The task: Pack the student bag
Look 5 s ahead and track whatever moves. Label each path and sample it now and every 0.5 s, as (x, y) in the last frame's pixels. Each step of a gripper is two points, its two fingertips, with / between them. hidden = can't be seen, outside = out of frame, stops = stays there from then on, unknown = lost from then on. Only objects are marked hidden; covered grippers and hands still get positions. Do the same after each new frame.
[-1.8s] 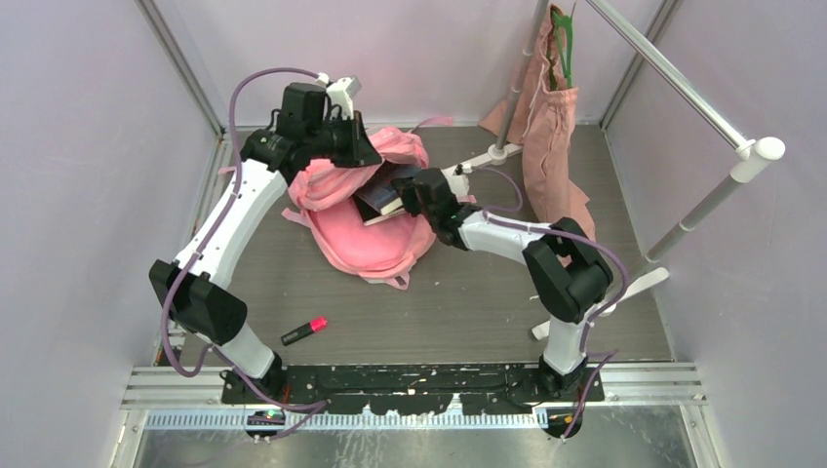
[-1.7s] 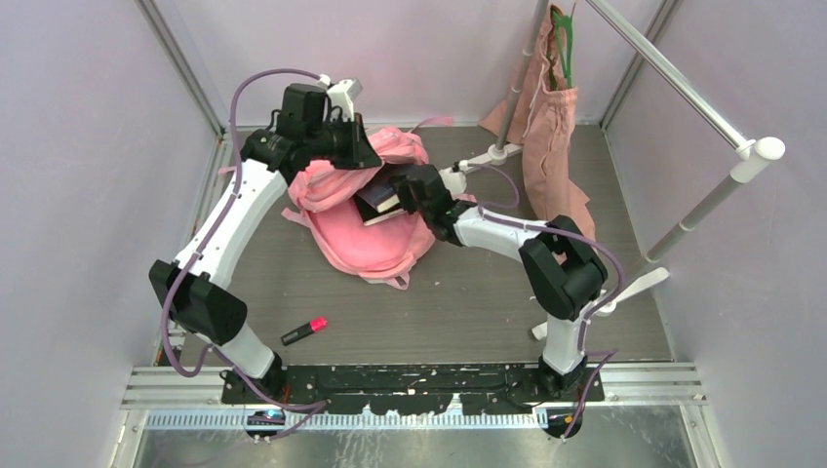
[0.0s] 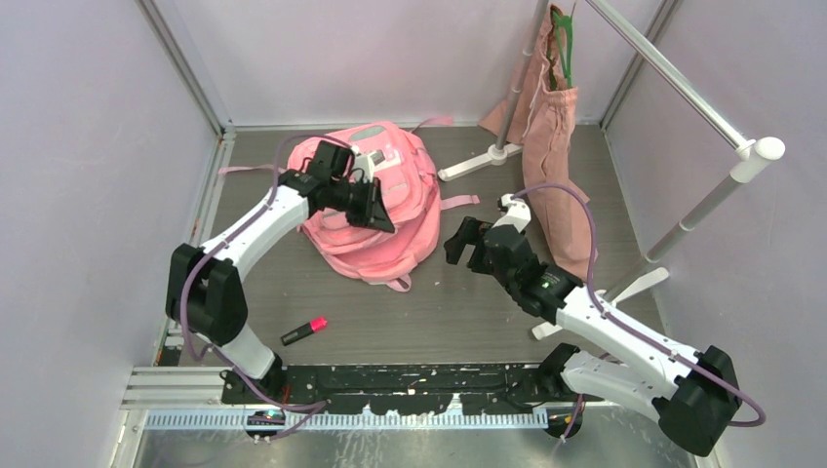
robot's left gripper: (394, 230)/(394, 230) (411, 229)/(426, 231) (335, 209)/(354, 204) (289, 248)/(306, 243) (294, 243)/(310, 244) (300, 234)/(312, 238) (311, 230)/(312, 230) (329, 247)/(329, 247) (303, 224)/(324, 214) (328, 225)/(328, 224) (337, 225)/(338, 225)
robot's right gripper: (447, 244)/(481, 251) (445, 245)/(481, 251) (448, 239)/(484, 245) (445, 239)/(481, 245) (444, 240)/(480, 245) (444, 237)/(480, 242) (441, 236)/(477, 241) (431, 237)/(466, 241) (412, 242)/(445, 250) (416, 243)/(417, 243) (426, 202)/(427, 202)

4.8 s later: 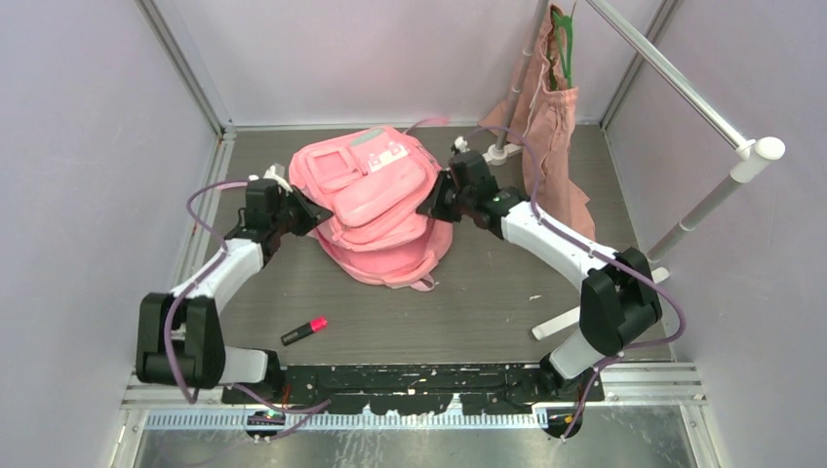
pink backpack: (371, 204) (368, 207) (365, 211) (363, 213) (363, 213) (363, 213) (361, 213) (352, 214) (357, 212) (370, 216) (371, 216)
robot's left gripper: (330, 215)/(331, 214) (364, 269)/(375, 263) (307, 256)/(338, 235) (301, 294)/(327, 270) (309, 279)/(322, 265) (316, 267)/(317, 266) (315, 265)/(315, 264) (291, 256)/(291, 255) (279, 238)/(288, 221) (343, 235)/(364, 241) (394, 273)/(406, 298)
robot's right gripper: (418, 213)/(419, 213) (432, 201)/(451, 205) (408, 207)/(444, 210) (361, 293)/(382, 289) (342, 289)/(365, 288) (343, 285)/(357, 284) (356, 286)/(357, 286) (399, 290)/(400, 289) (431, 272)/(432, 272) (434, 283)/(435, 283) (434, 284)/(435, 284)

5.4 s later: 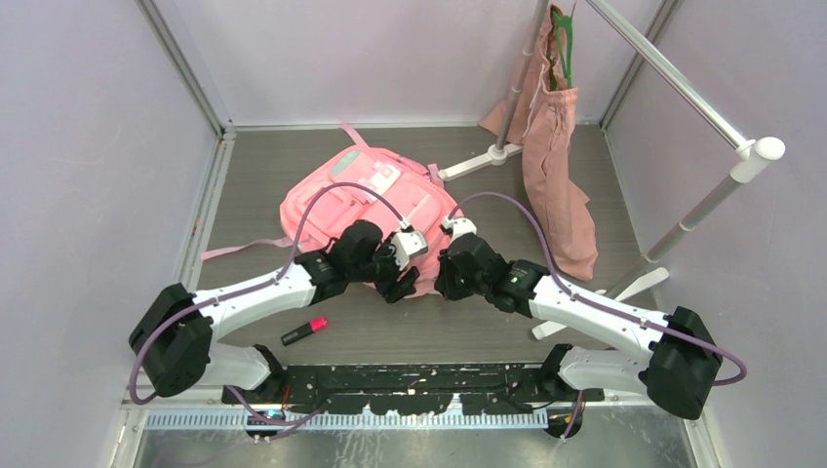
pink backpack: (371, 220) (372, 222) (366, 222) (357, 220) (353, 219) (351, 219) (349, 219) (349, 228) (343, 233) stops
robot's left gripper: (406, 269)/(416, 290) (421, 274)/(422, 276) (388, 271)/(389, 272) (339, 264)/(340, 265) (327, 240)/(352, 257) (395, 255)/(417, 271) (395, 245)/(415, 258) (393, 257)/(394, 257) (367, 267)/(369, 268) (371, 270)/(372, 271) (414, 223)/(441, 239)
robot's right gripper: (437, 286)/(438, 286) (436, 285)/(437, 285) (443, 273)/(444, 273) (442, 246)/(444, 246) (435, 242)/(436, 242) (427, 257)/(428, 257) (426, 256)/(427, 256) (425, 256)/(426, 256) (428, 239)/(429, 238) (438, 219)/(458, 219) (465, 212)/(488, 213)

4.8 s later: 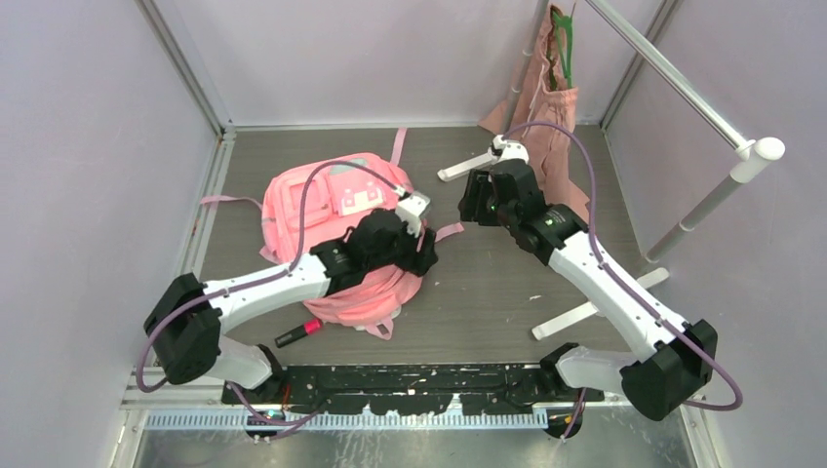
pink backpack: (344, 238) (344, 238) (344, 225) (344, 212) stops
black highlighter with pink cap: (298, 334) (298, 334) (298, 334) (298, 334) (299, 334) (301, 334) (304, 333) (310, 324) (325, 304) (372, 263) (381, 253)
robot's left gripper: (416, 243)/(436, 256) (324, 221)/(362, 224) (279, 282)/(317, 268) (286, 316)/(317, 292) (282, 346)/(308, 318) (314, 331)/(343, 307) (288, 348)/(311, 318) (298, 344)/(311, 326) (328, 307)/(333, 302) (381, 257)/(385, 255) (382, 253)/(386, 252)
robot's right gripper: (461, 205)/(483, 207) (420, 250)/(442, 244) (373, 288)/(392, 278) (395, 243)/(417, 238) (409, 249)/(432, 245) (400, 260)/(423, 254) (390, 274)/(413, 266) (395, 279)/(419, 271) (404, 272)/(432, 263) (366, 248)/(392, 244) (371, 241)/(385, 241)

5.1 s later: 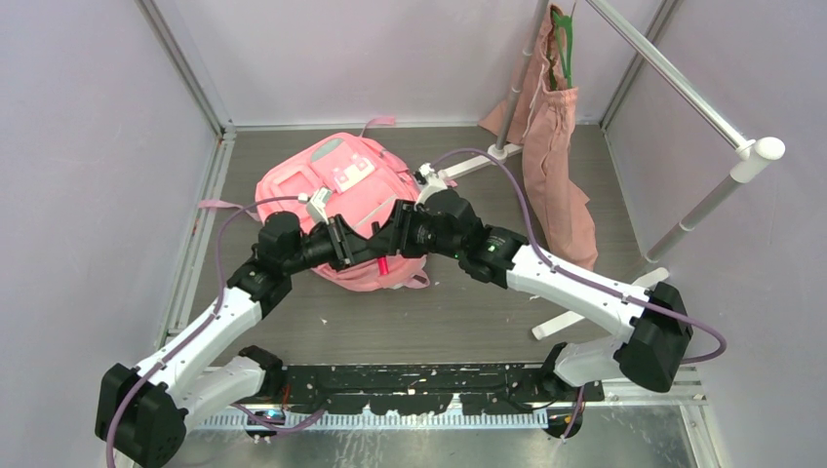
black highlighter with pink cap: (380, 251) (381, 258) (384, 264) (390, 267) (423, 267) (461, 264) (445, 255) (399, 228) (365, 210) (364, 217) (366, 218)
robot's left gripper: (382, 253)/(386, 251) (378, 254)/(381, 253) (382, 264)/(385, 264) (383, 269)/(386, 269) (357, 227)/(387, 228) (356, 227)/(385, 243) (360, 219)/(364, 221) (348, 203)/(350, 204) (350, 199)/(351, 199) stops
robot's right gripper: (370, 240)/(385, 241) (369, 241)/(382, 241) (382, 230)/(396, 232) (377, 245)/(381, 245) (443, 221)/(449, 223) (461, 240)/(467, 241) (455, 240)/(461, 241) (398, 212)/(403, 214) (362, 184)/(376, 197) (376, 186)/(387, 195) (373, 203)/(373, 203)

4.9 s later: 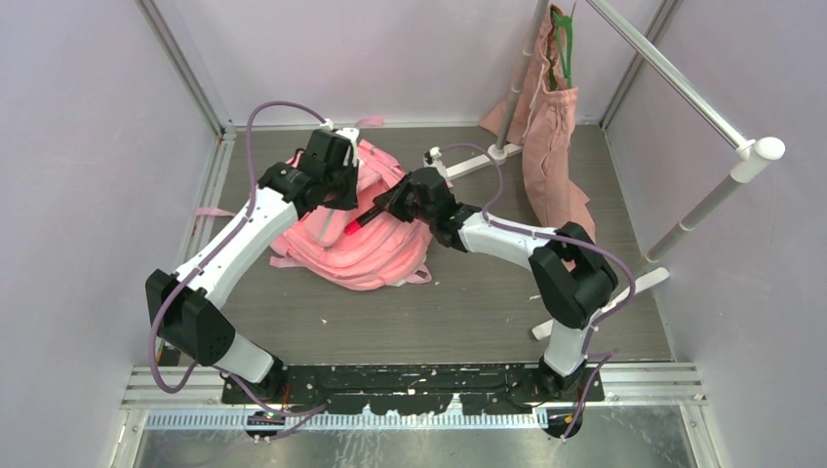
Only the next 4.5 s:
robot's left gripper: (354, 201)/(356, 201) (357, 205)/(359, 205) (360, 207)/(361, 207) (361, 208)/(362, 208) (362, 208)/(364, 208) (359, 210)/(365, 211) (317, 255)/(343, 256) (319, 264)/(335, 265) (339, 270)/(340, 270) (370, 268)/(371, 268)
robot's right gripper: (375, 201)/(375, 202) (368, 204)/(368, 204) (371, 217)/(371, 217) (370, 217)/(371, 217) (374, 230)/(374, 230) (368, 226)/(369, 226) (416, 254)/(427, 256) (415, 251)/(427, 253) (414, 252)/(425, 253) (401, 255)/(412, 256)

